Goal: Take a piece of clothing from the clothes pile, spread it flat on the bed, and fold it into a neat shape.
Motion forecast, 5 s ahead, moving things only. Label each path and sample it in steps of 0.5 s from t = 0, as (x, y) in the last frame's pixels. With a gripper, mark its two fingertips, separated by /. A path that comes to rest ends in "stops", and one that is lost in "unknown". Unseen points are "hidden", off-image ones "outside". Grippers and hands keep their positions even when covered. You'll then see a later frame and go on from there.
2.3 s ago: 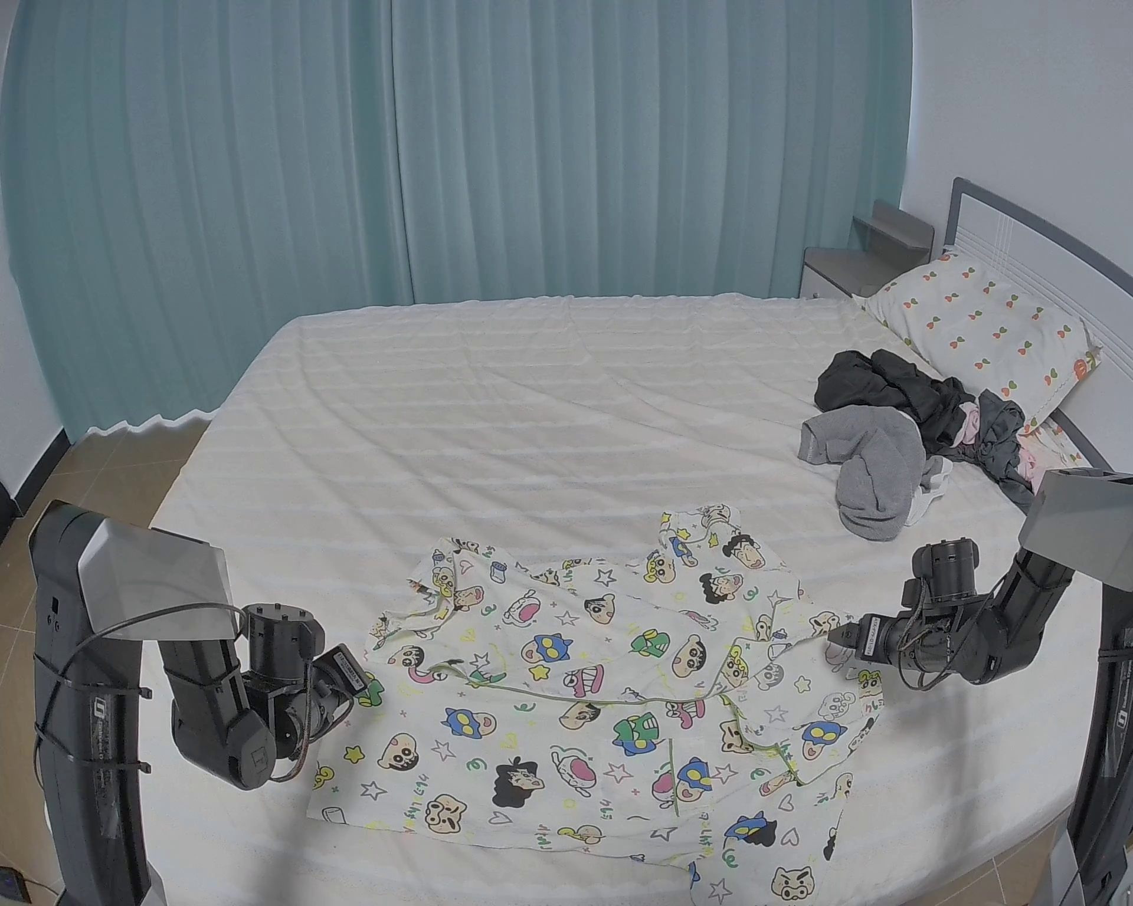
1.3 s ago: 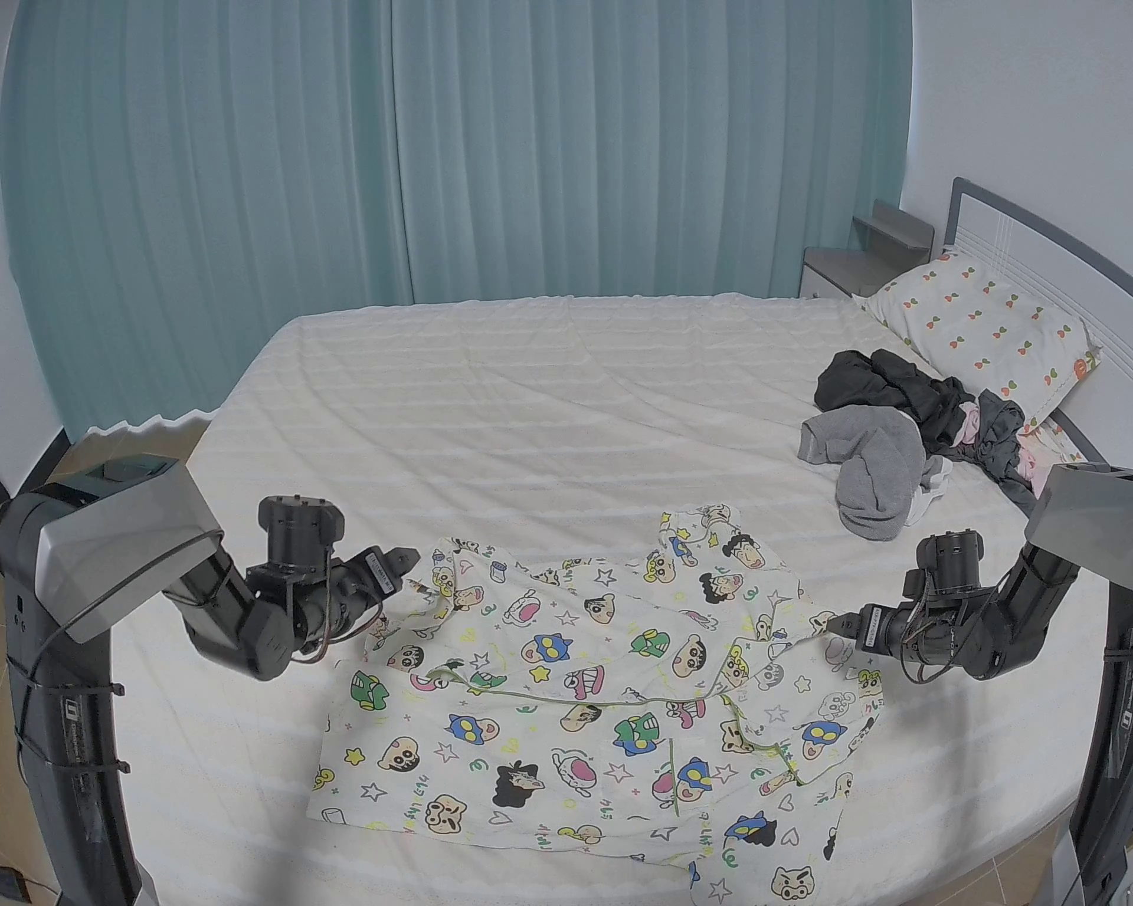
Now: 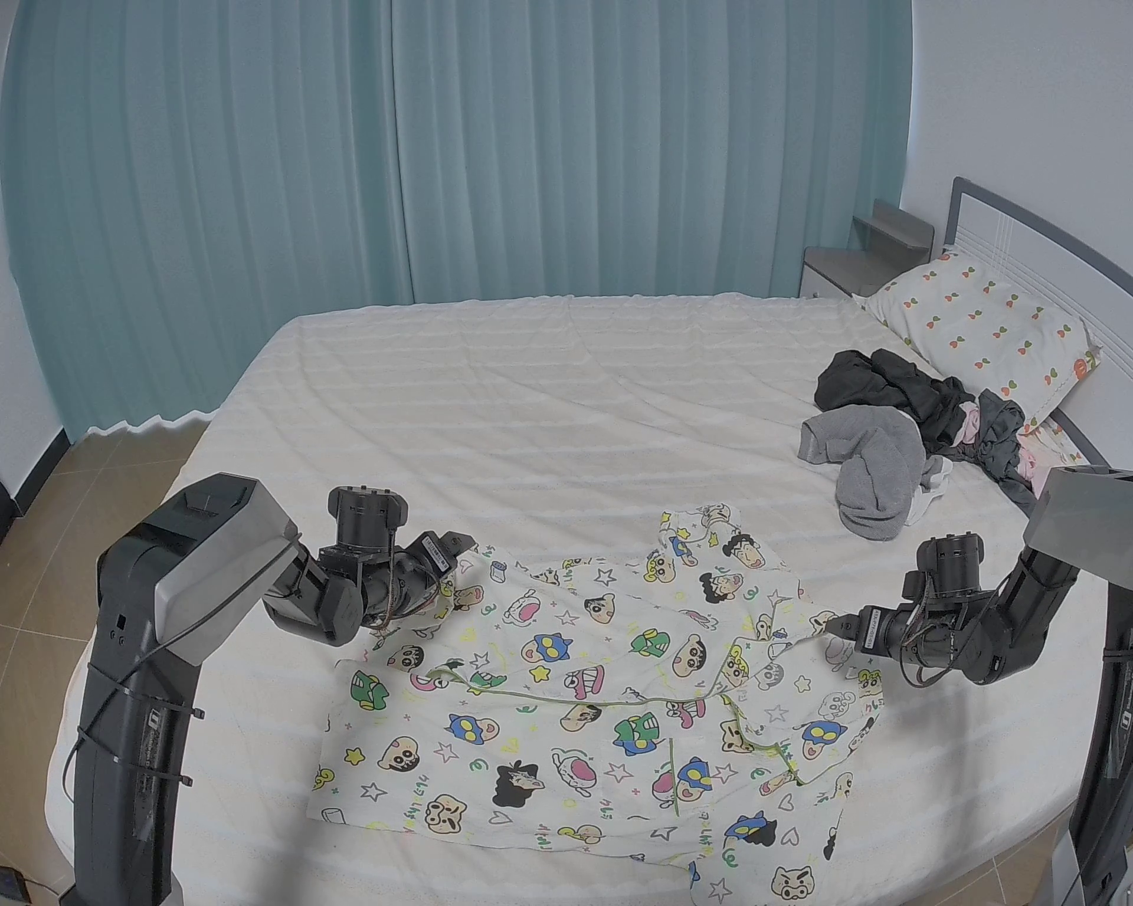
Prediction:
cartoon print pajama shirt: (612, 706) (611, 705) (603, 701) (600, 701) (600, 702) (602, 686) (606, 645) (607, 634) stops
robot's left gripper: (420, 589)/(466, 550) (428, 567)/(430, 565) (373, 513)/(375, 511) (348, 529)/(389, 485) (338, 573)/(383, 523) (325, 666)/(373, 615) (326, 727)/(378, 682) (329, 731)/(381, 689) (327, 732)/(380, 691) (325, 716)/(387, 688) (331, 715)/(398, 699)
robot's right gripper: (829, 626)/(889, 637) (830, 625)/(889, 637) (830, 626)/(889, 638) (830, 627)/(889, 638) (825, 621)/(884, 633) (803, 668)/(865, 672) (768, 783)/(834, 767) (741, 810)/(811, 788) (755, 803)/(768, 800) (783, 800)/(786, 800) (788, 798)/(791, 797)

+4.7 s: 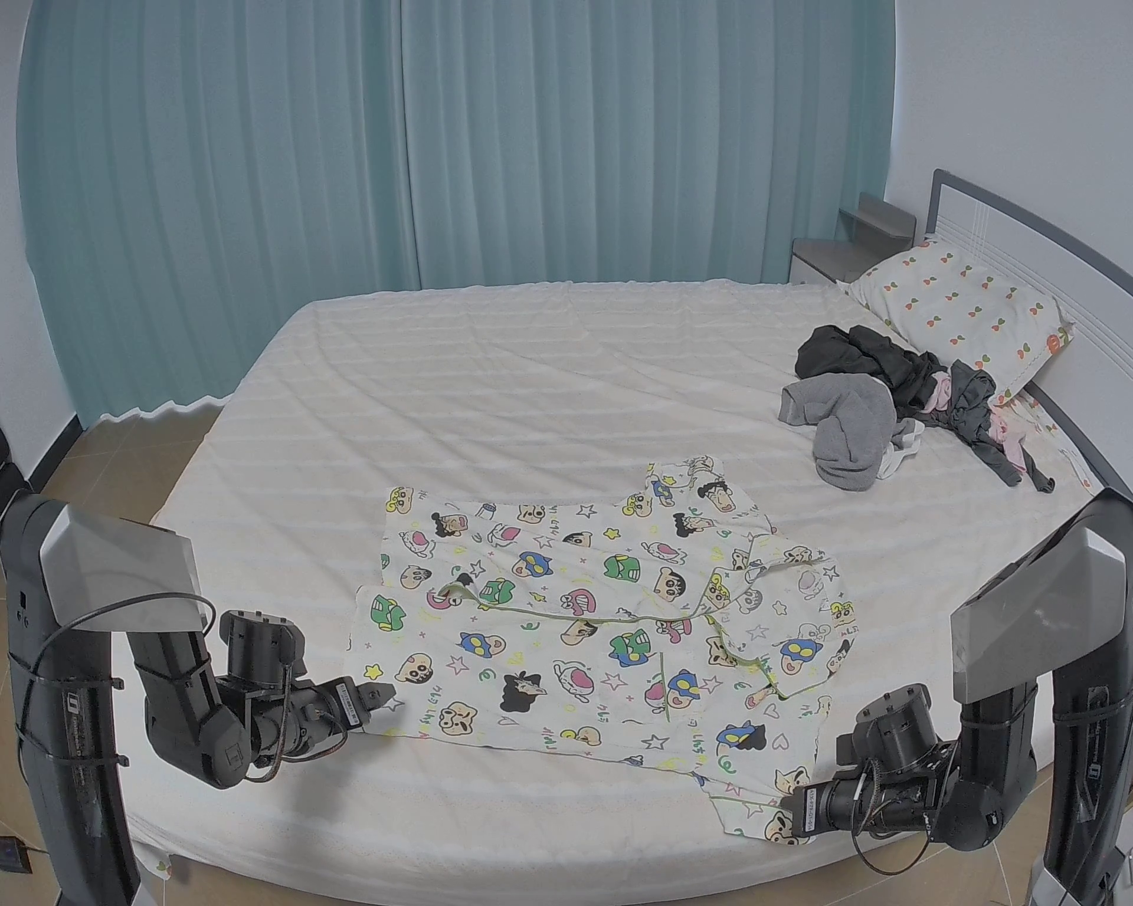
cartoon print pajama shirt: (607, 632) (607, 632) (608, 632) (612, 636) (607, 646) (601, 661) (598, 674) (598, 674) (598, 674) (599, 698) (601, 728)
robot's left gripper: (324, 712)/(390, 692) (330, 717)/(399, 701) (367, 709)/(371, 708) (355, 723)/(358, 722) (338, 761)/(341, 760) (322, 798)/(326, 798) (309, 814)/(330, 814) (289, 794)/(361, 778) (328, 741)/(381, 697) (339, 740)/(384, 690) (340, 745)/(385, 694)
robot's right gripper: (787, 800)/(790, 800) (788, 797)/(791, 796) (790, 799)/(793, 798) (798, 804)/(801, 803) (814, 816)/(817, 815) (820, 832)/(823, 831) (820, 838)/(823, 836) (791, 826)/(862, 790) (791, 638)/(858, 642) (782, 553)/(839, 582) (762, 540)/(817, 570)

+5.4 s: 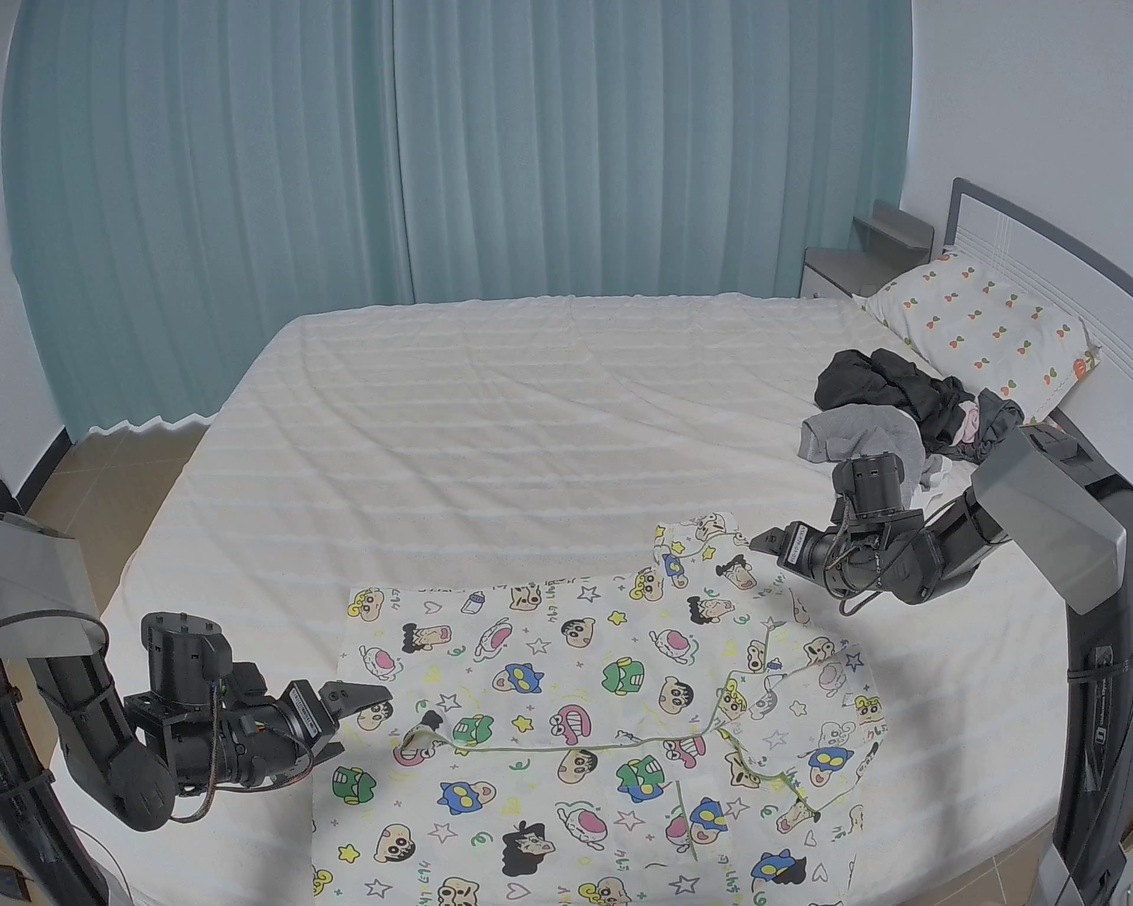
cartoon print pajama shirt: (602, 752) (601, 754) (601, 756) (600, 757) (599, 756) (599, 755) (598, 754) (598, 756) (598, 753) (598, 733) (596, 678)
robot's left gripper: (340, 746)/(386, 696) (337, 654)/(384, 606) (333, 588)/(387, 554) (338, 606)/(389, 575) (361, 606)/(381, 595) (361, 577)/(363, 576) (349, 564)/(351, 562) (327, 569)/(358, 548) (313, 629)/(363, 590) (292, 695)/(340, 651) (292, 747)/(341, 706)
robot's right gripper: (755, 546)/(814, 574) (749, 531)/(805, 566) (750, 541)/(806, 576) (751, 539)/(807, 574) (750, 537)/(807, 572) (750, 536)/(806, 572) (749, 533)/(805, 569) (749, 534)/(805, 570) (749, 524)/(808, 560) (791, 651)/(856, 671) (809, 757)/(877, 754)

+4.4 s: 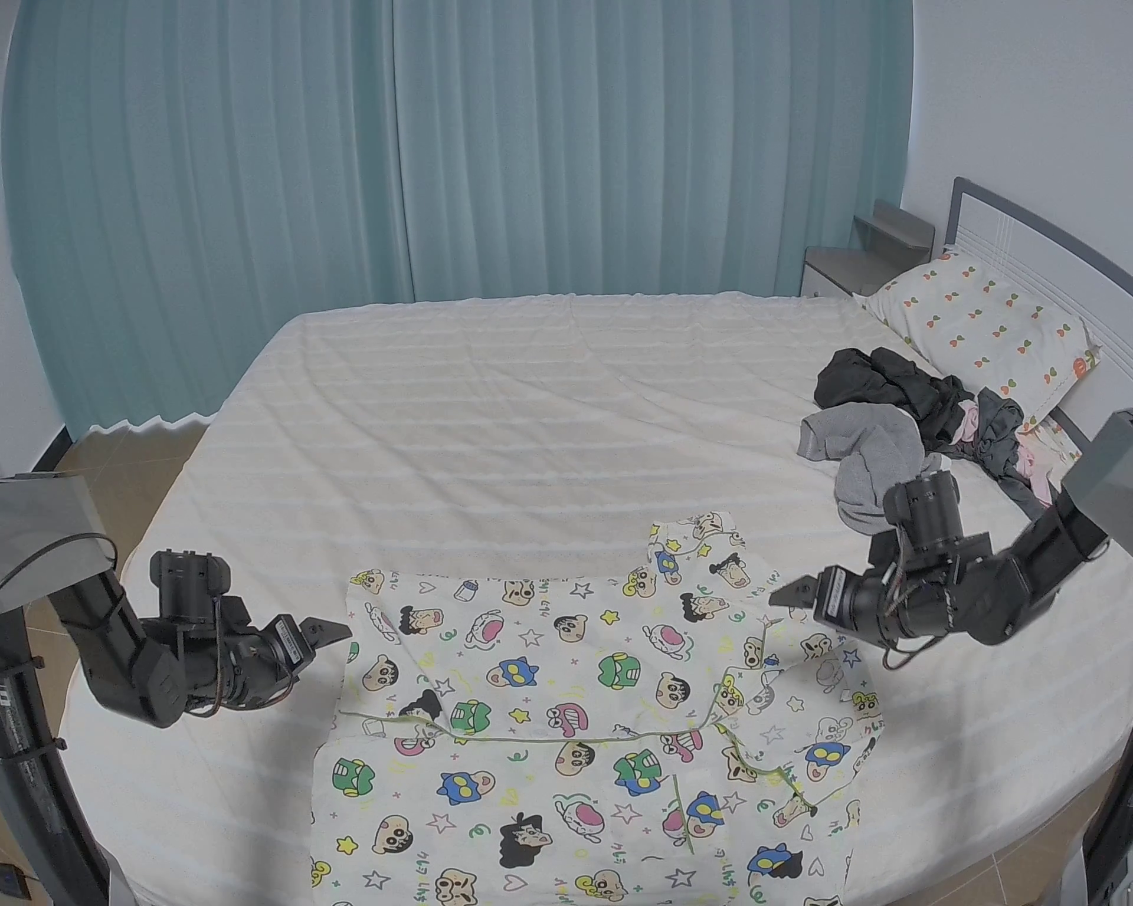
cartoon print pajama shirt: (598, 745) (597, 685) (595, 653) (595, 653) (595, 653) (595, 653) (595, 653) (595, 653) (595, 653) (596, 656) (597, 671)
robot's left gripper: (294, 684)/(344, 641) (292, 741)/(339, 699) (293, 761)/(345, 726) (296, 758)/(349, 726) (300, 768)/(354, 737) (291, 754)/(350, 726) (305, 768)/(378, 766) (325, 773)/(402, 777) (345, 774)/(394, 780) (355, 781)/(359, 781) (341, 791)/(345, 792)
robot's right gripper: (780, 619)/(845, 643) (811, 743)/(878, 744) (786, 775)/(856, 766) (764, 818)/(834, 800) (750, 810)/(808, 794) (778, 804)/(782, 803) (781, 800)/(785, 799) (781, 802)/(785, 800) (781, 801)/(785, 800) (787, 812)/(790, 811) (796, 844)/(800, 842)

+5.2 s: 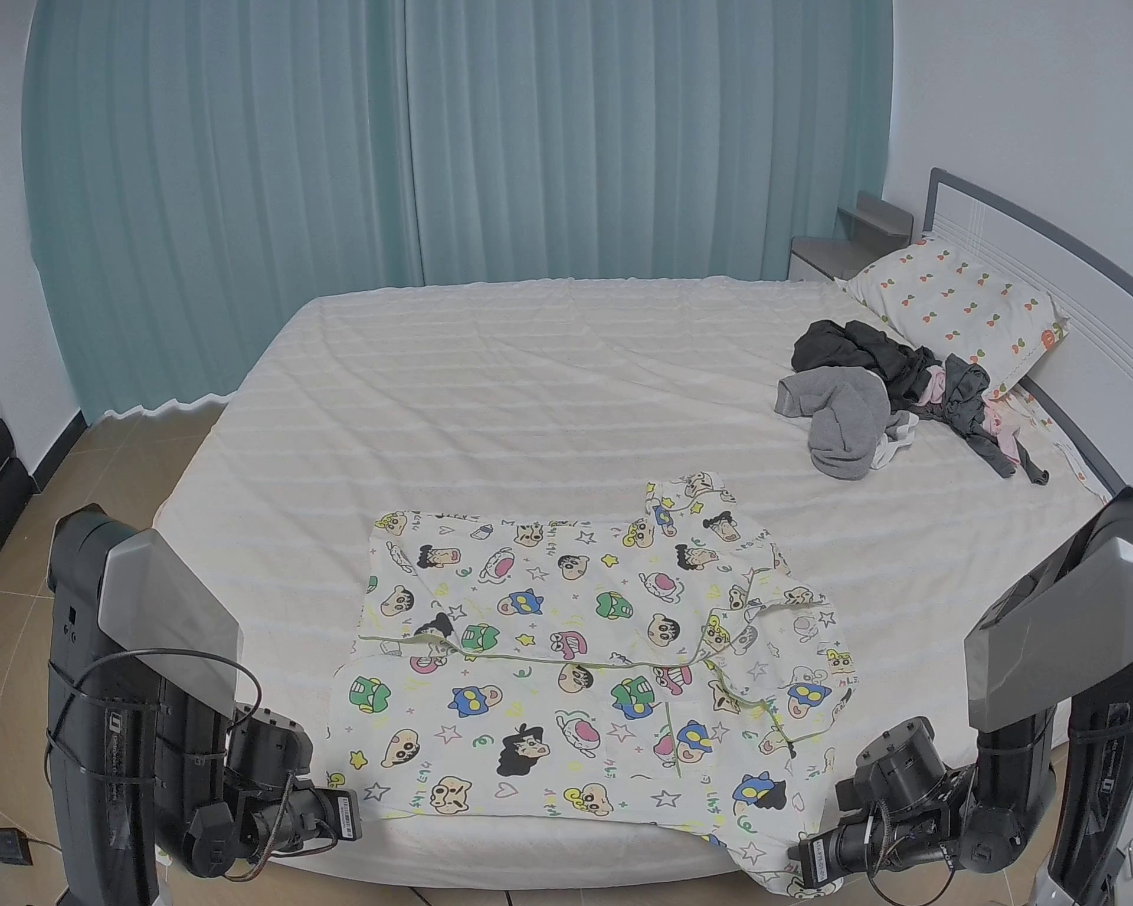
cartoon print pajama shirt: (597, 678) (597, 669) (595, 649) (593, 629) stops
robot's left gripper: (336, 802)/(340, 803) (340, 756)/(344, 756) (350, 696)/(354, 695) (369, 637)/(373, 635) (375, 635)/(378, 633) (345, 654)/(403, 613) (385, 662)/(446, 614) (425, 672)/(492, 629) (456, 670)/(528, 637) (448, 644)/(519, 615) (418, 595)/(483, 559)
robot's right gripper: (793, 853)/(796, 851) (777, 792)/(780, 791) (784, 723)/(787, 723) (771, 669)/(774, 669) (772, 662)/(775, 663) (740, 665)/(803, 669) stops

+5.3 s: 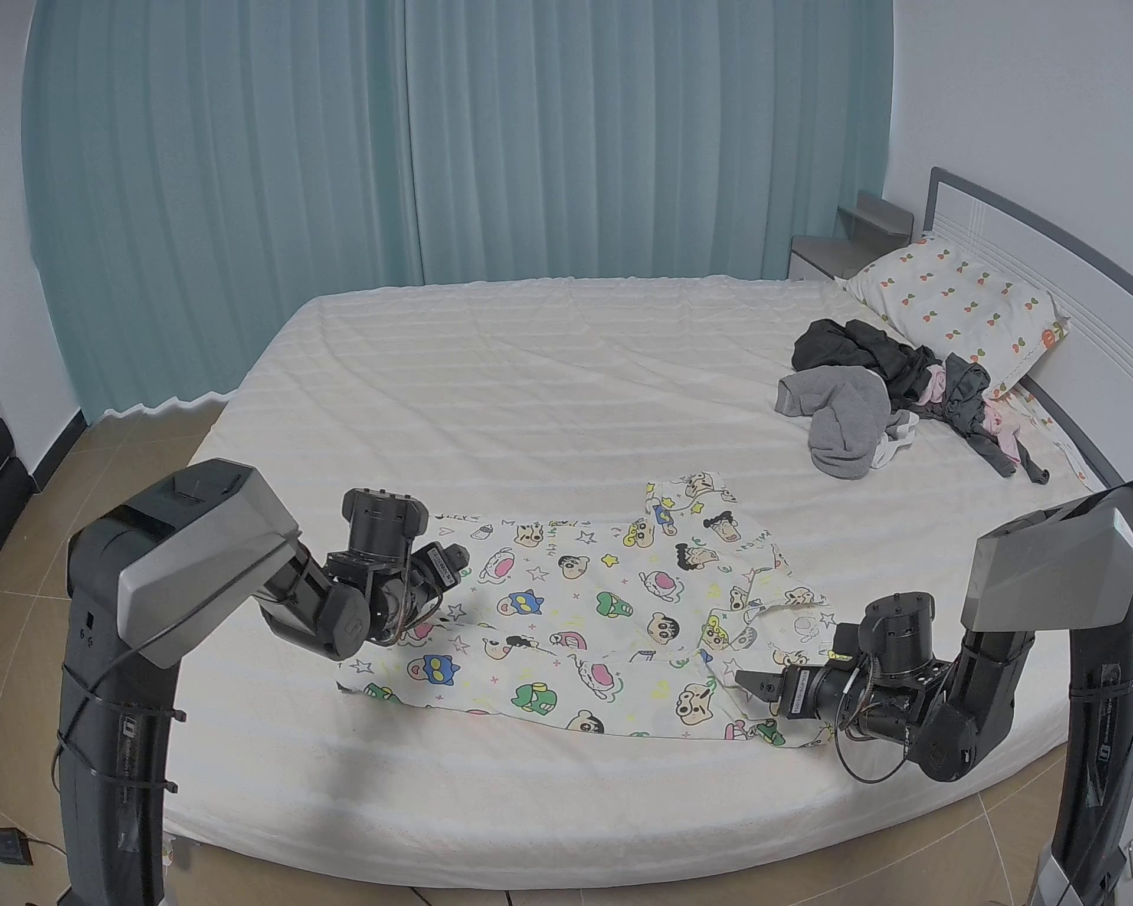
robot's left gripper: (391, 594)/(453, 558) (345, 628)/(403, 612) (340, 652)/(398, 639) (332, 663)/(388, 645) (327, 665)/(377, 639) (328, 677)/(378, 651) stops
robot's right gripper: (740, 673)/(804, 676) (740, 675)/(804, 678) (740, 667)/(803, 672) (744, 665)/(804, 676) (784, 697)/(787, 698) (779, 655)/(782, 657) (775, 618)/(778, 620) (784, 618)/(788, 621) (794, 648)/(798, 650) (769, 679)/(847, 701) (672, 692)/(755, 705)

